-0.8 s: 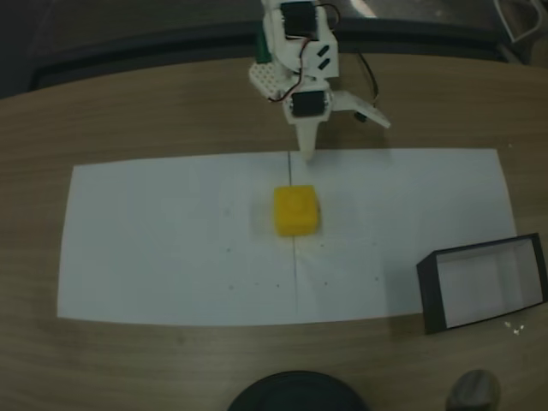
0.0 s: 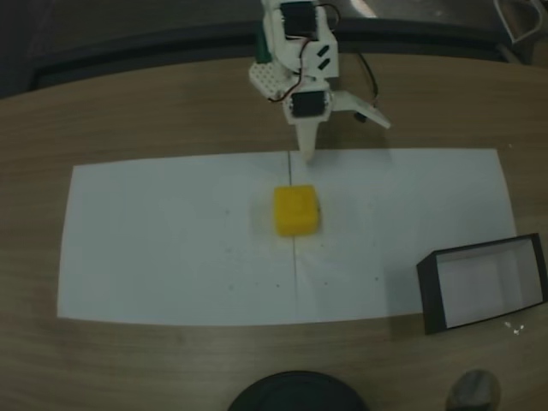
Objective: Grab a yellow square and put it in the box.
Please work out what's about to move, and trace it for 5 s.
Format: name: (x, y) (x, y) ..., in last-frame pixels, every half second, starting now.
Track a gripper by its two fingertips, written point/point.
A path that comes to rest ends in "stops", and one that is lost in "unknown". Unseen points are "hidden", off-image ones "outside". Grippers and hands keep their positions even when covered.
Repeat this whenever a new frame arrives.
yellow cube: (296, 211) (296, 211) (296, 211) (296, 211) (296, 211) (341, 210) (426, 209) (503, 238) (511, 254) (513, 266) (512, 267)
white robot gripper: (307, 159)/(307, 162) (302, 164)/(303, 173) (297, 175)/(299, 184) (298, 204)/(298, 194) (299, 234)/(298, 204) (351, 235)/(340, 202) (448, 217)/(420, 193) (527, 241)/(493, 222) (533, 259)/(504, 242) (522, 261)/(494, 243) (417, 187)/(407, 184)

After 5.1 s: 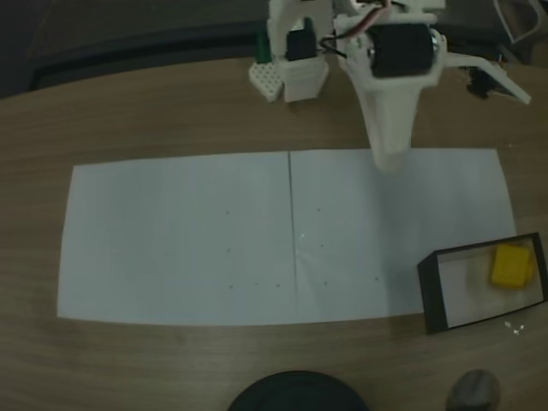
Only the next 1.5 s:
white robot gripper: (391, 169)/(385, 170) outside outside (278, 154)/(279, 158)

